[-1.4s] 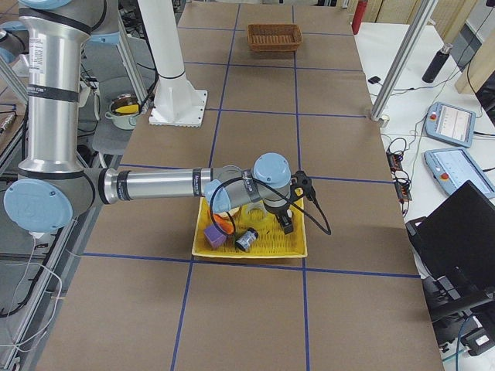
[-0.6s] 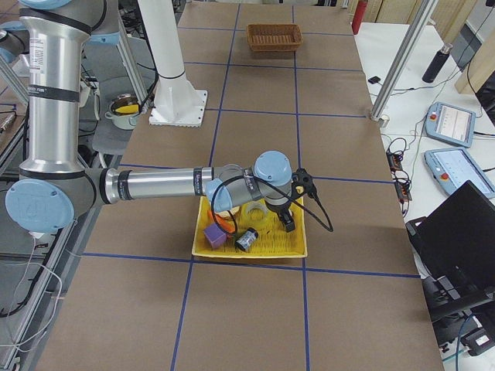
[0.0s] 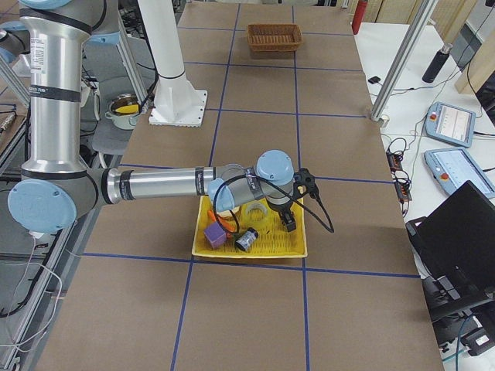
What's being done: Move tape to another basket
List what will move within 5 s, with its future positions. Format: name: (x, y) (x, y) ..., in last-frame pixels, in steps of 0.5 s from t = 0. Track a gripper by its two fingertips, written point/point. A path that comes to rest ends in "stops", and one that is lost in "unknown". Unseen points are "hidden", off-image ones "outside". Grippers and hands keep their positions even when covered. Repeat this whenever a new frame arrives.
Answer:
yellow tape roll: (256, 213) (256, 213) (256, 213) (256, 213) (256, 213) (256, 213) (265, 193) (274, 172) (280, 147) (273, 103) (273, 79)
robot's left gripper: (282, 1)/(277, 6) (281, 1)/(277, 6) outside/(279, 5) outside/(278, 5) outside/(278, 5) outside/(278, 5) outside/(278, 5) outside/(280, 5) (285, 6)/(285, 9) (286, 12)/(288, 13) (282, 23)/(285, 21)
robot's right gripper: (277, 201)/(288, 225) (276, 200)/(287, 224) (280, 197)/(289, 220) (273, 201)/(281, 222) (262, 208)/(270, 228) (260, 211)/(267, 230) (262, 217)/(264, 222) (273, 195)/(275, 200) (286, 147)/(286, 152) (275, 106)/(275, 111) (265, 87)/(265, 92)

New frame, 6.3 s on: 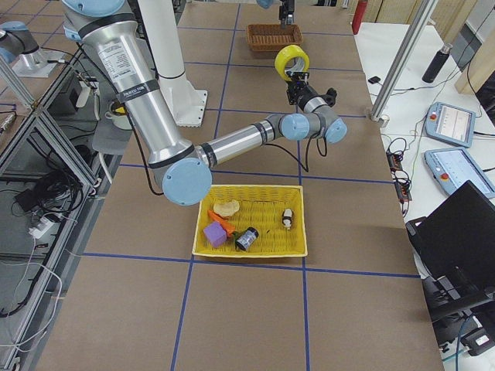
yellow tape roll: (292, 63) (298, 54) (297, 49) (292, 46) (286, 44) (282, 42) (280, 41) (277, 39) stops
robot's left gripper: (279, 30)/(285, 26) (277, 36)/(284, 29) (279, 39)/(289, 26) (281, 35)/(292, 19) (274, 38)/(286, 21) (274, 38)/(284, 21) (274, 37)/(284, 21) (276, 35)/(282, 27) (277, 32)/(279, 28) (274, 29)/(276, 24) (274, 33)/(276, 28)
robot's right gripper: (287, 72)/(286, 76) (296, 62)/(294, 66) (295, 54)/(293, 58) (286, 52)/(284, 56) (282, 50)/(280, 54) (279, 49)/(277, 53) (275, 48)/(273, 51) (273, 47)/(271, 51) (277, 38)/(270, 52) (275, 43)/(267, 60) (276, 52)/(272, 71)

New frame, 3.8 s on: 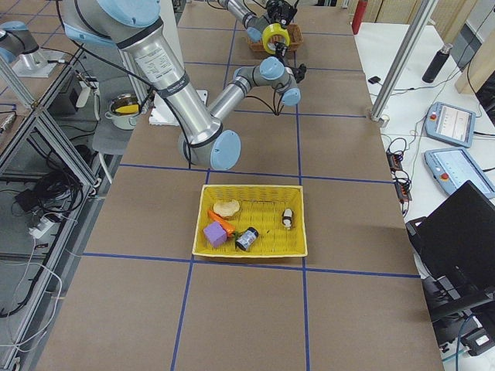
yellow tape roll: (275, 39) (275, 39) (274, 39) (275, 42) (278, 45) (281, 42) (284, 39) (281, 33) (276, 27) (273, 23) (272, 23)
robot's left gripper: (277, 33)/(280, 29) (275, 30)/(277, 26) (274, 30)/(276, 25) (275, 36)/(276, 32) (277, 45)/(278, 42) (280, 45)/(281, 42) (283, 39)/(284, 37) (278, 34)/(279, 32) (273, 28)/(274, 26) stops
robot's right gripper: (275, 42)/(272, 50) (276, 40)/(269, 57) (275, 47)/(268, 65) (279, 57)/(278, 78) (290, 75)/(290, 97) (297, 99)/(292, 121) (298, 118)/(288, 138) (295, 136)/(290, 158) (296, 156)/(295, 178) (297, 168)/(299, 191) (299, 175)/(303, 198)

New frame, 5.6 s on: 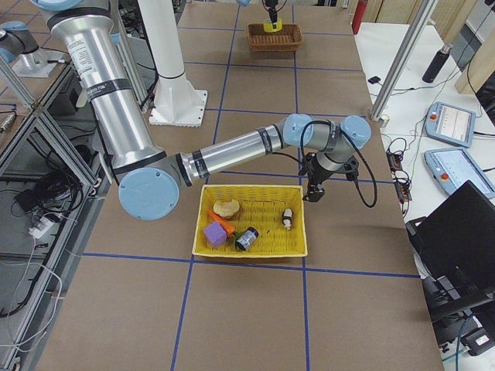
yellow tape roll: (272, 26) (271, 28) (270, 31) (270, 34) stops
robot's left gripper: (270, 30)/(271, 31) (268, 34)/(268, 35) (267, 38)/(268, 40) (268, 40)/(268, 42) (267, 36)/(269, 42) (268, 30)/(269, 36) (273, 14)/(270, 21) stops
robot's right gripper: (300, 176)/(304, 198) (300, 176)/(304, 200) (300, 176)/(304, 199) (300, 176)/(304, 199) (301, 176)/(305, 199) (301, 172)/(306, 195) (294, 176)/(301, 198) (281, 196)/(289, 218) (279, 204)/(288, 226) stops

